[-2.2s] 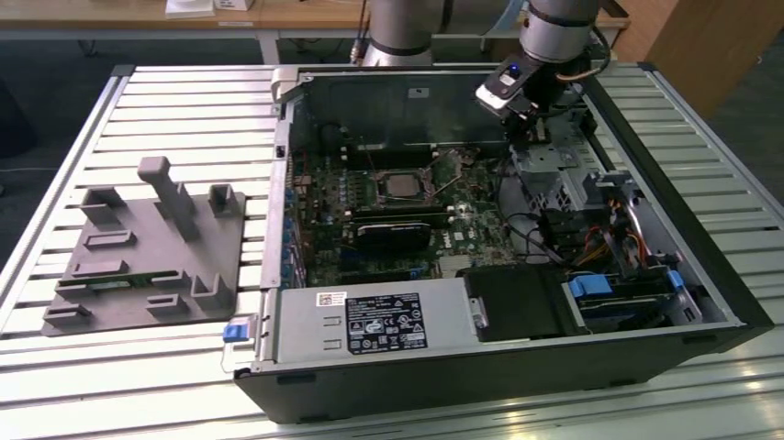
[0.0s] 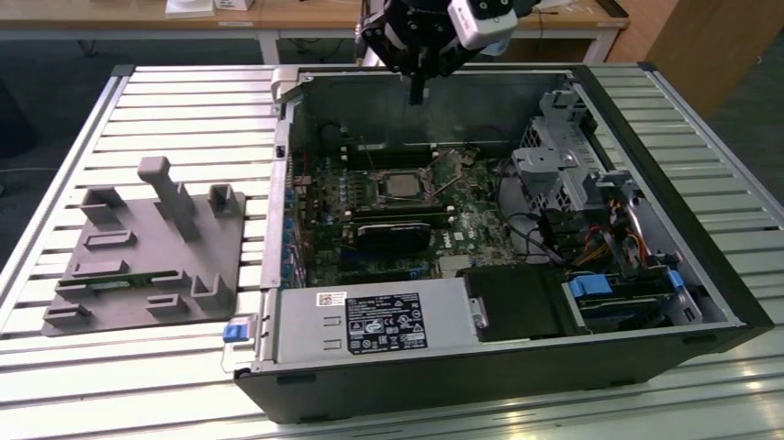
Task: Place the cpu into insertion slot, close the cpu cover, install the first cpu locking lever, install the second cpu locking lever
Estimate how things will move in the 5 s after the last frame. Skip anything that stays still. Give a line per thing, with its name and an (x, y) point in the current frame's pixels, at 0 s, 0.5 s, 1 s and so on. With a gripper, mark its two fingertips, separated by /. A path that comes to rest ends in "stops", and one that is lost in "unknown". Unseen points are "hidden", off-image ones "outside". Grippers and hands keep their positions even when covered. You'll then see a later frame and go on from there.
gripper: (415, 108)/(414, 108) (416, 110)/(415, 110) (420, 110)/(419, 110) (422, 112)/(422, 112) (423, 114)/(423, 114) (424, 116)/(424, 116) (425, 118)/(425, 118) stops

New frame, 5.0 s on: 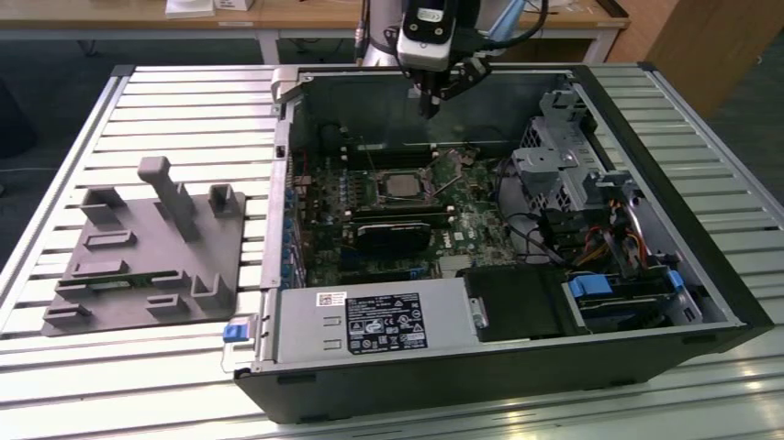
gripper: (428, 122)/(428, 122) (429, 122)/(429, 122) (432, 122)/(432, 122) (435, 122)/(435, 122) (437, 123)/(437, 122) (438, 123)/(437, 123) (438, 124)/(438, 124) (445, 125)/(445, 125) (446, 127)/(445, 127) stops

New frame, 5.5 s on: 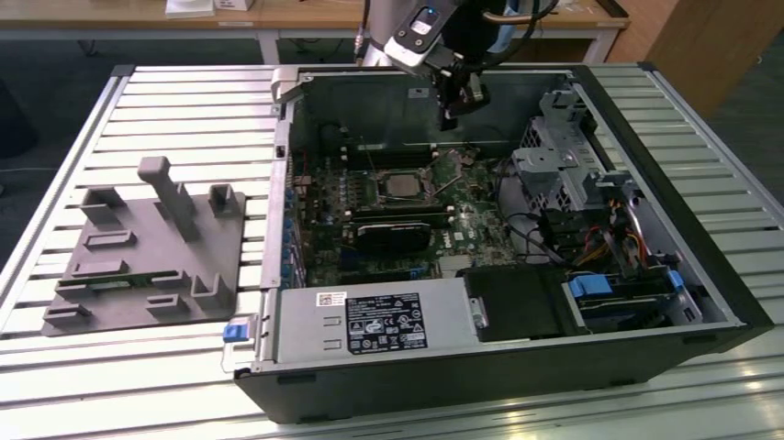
gripper: (446, 135)/(445, 135) (450, 138)/(450, 138) (450, 141)/(450, 141) (452, 145)/(452, 145) (457, 148)/(457, 147) (457, 148)/(457, 148) (459, 150)/(458, 150) (465, 152)/(465, 151) (472, 154)/(472, 153) stops

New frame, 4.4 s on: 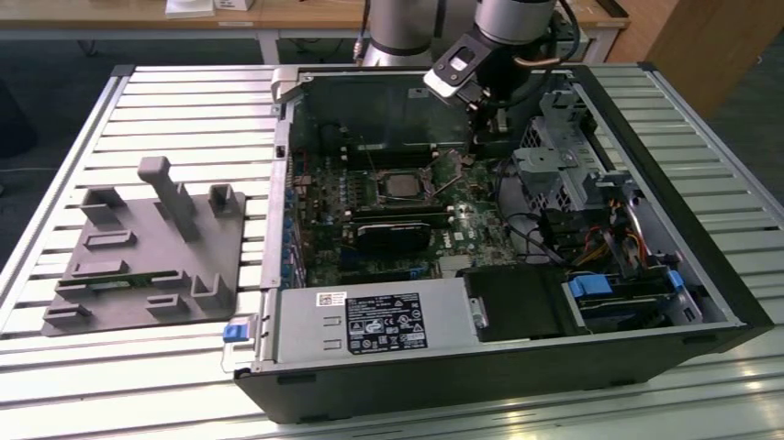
gripper: (472, 157)/(472, 157) (473, 159)/(473, 159) (475, 161)/(474, 161) (473, 165)/(473, 164) (474, 167)/(474, 166) (473, 169)/(473, 169) (472, 173)/(472, 173) (469, 174)/(469, 174) (462, 173)/(462, 173) (457, 169)/(457, 169) (445, 170)/(445, 170)

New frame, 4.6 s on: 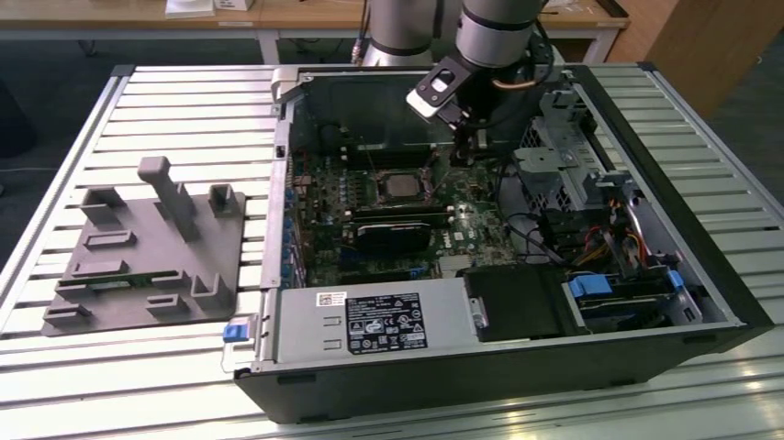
metal CPU socket cover: (437, 169) (428, 168) (413, 177) (403, 186) stops
gripper: (455, 170)/(455, 169) (442, 170)/(442, 170) (437, 172)/(437, 171) (433, 175)/(433, 174) (424, 176)/(424, 176) (421, 177)/(420, 177) (414, 177)/(414, 177) (409, 177)/(409, 177) stops

